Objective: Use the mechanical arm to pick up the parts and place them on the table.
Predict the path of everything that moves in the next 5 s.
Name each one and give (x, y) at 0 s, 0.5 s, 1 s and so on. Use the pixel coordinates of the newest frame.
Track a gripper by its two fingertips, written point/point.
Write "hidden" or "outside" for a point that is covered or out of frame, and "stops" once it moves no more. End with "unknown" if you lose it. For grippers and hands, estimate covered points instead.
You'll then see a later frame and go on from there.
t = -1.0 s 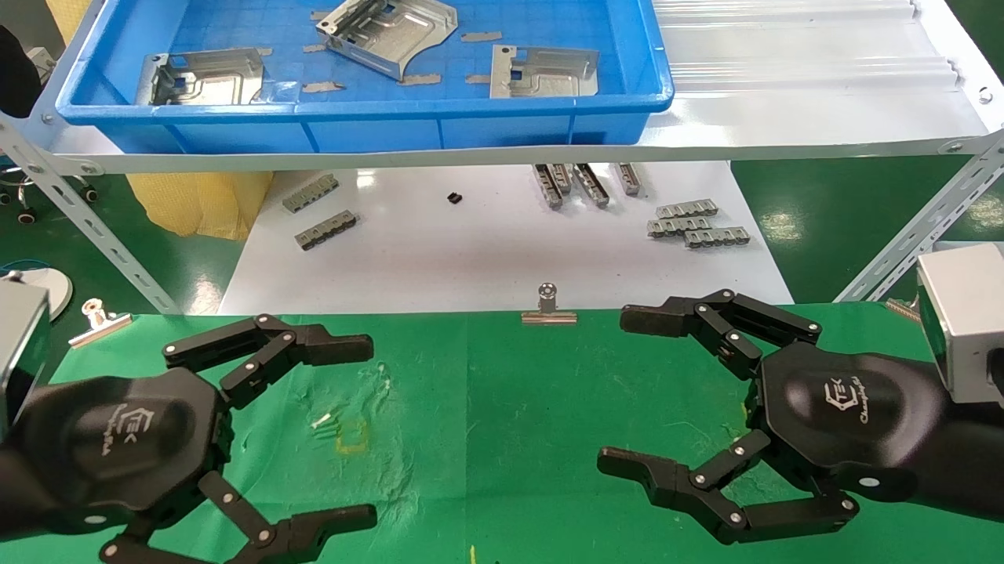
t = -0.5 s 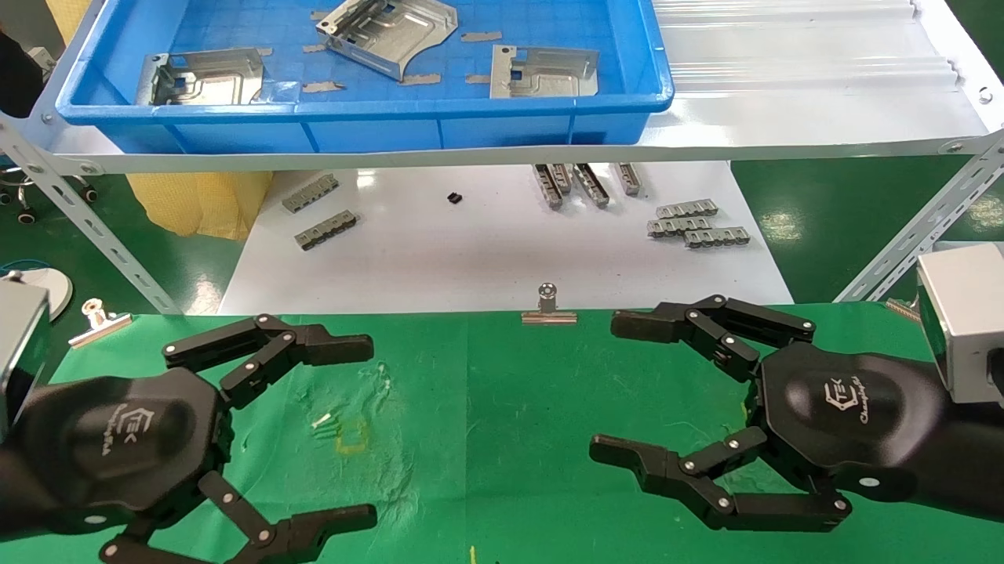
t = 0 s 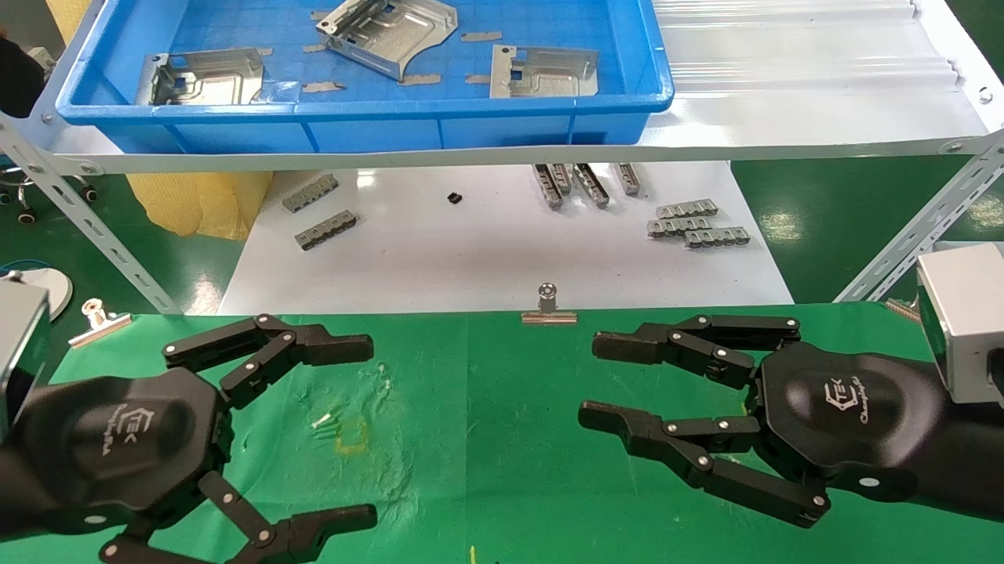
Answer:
stamped metal bracket: (389, 31) (389, 31) (389, 31) (389, 31) (389, 31) (389, 31) (386, 24) (362, 4) (355, 131) (351, 294) (347, 457)
robot's left gripper: (371, 494)/(367, 355) (376, 404)/(361, 283) (417, 56)/outside outside (393, 15)/outside (381, 9)/outside outside outside outside (326, 259)/(325, 246) (357, 390)/(358, 379)
robot's right gripper: (591, 418)/(599, 336) (585, 387)/(588, 361) (585, 377)/(586, 370) (585, 377)/(586, 370) (585, 380)/(586, 367) (586, 401)/(592, 349) (597, 435)/(608, 325) (608, 454)/(619, 314) stops

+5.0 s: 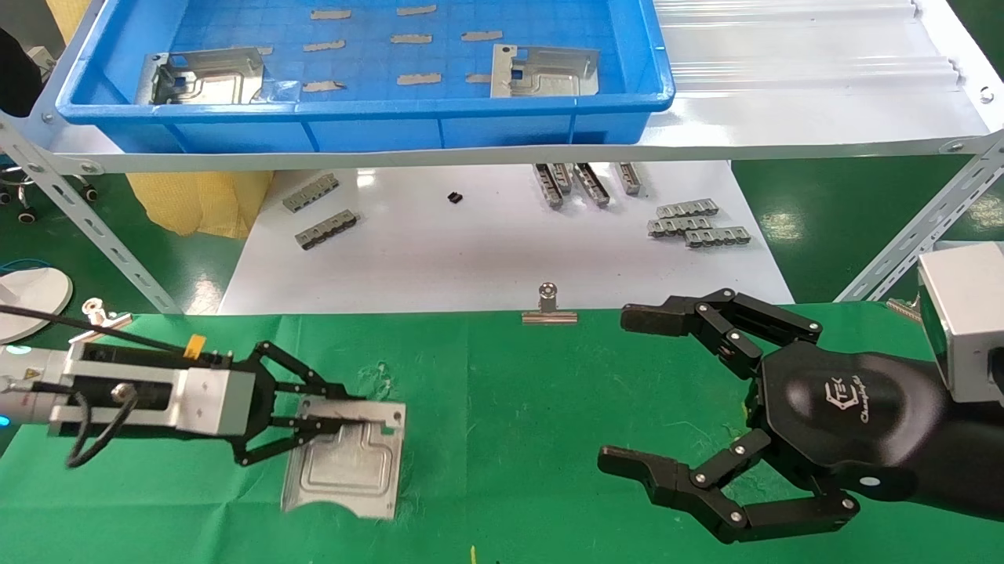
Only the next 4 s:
stamped metal bracket: (347, 457) (355, 428) (366, 421) stops
robot's left gripper: (357, 390)/(358, 379) (362, 390)/(364, 378) (365, 400)/(365, 373) (367, 405)/(358, 353) (377, 398)/(363, 330) (383, 386)/(366, 311) (380, 396)/(364, 306) (373, 463)/(365, 338) (370, 515)/(368, 367)

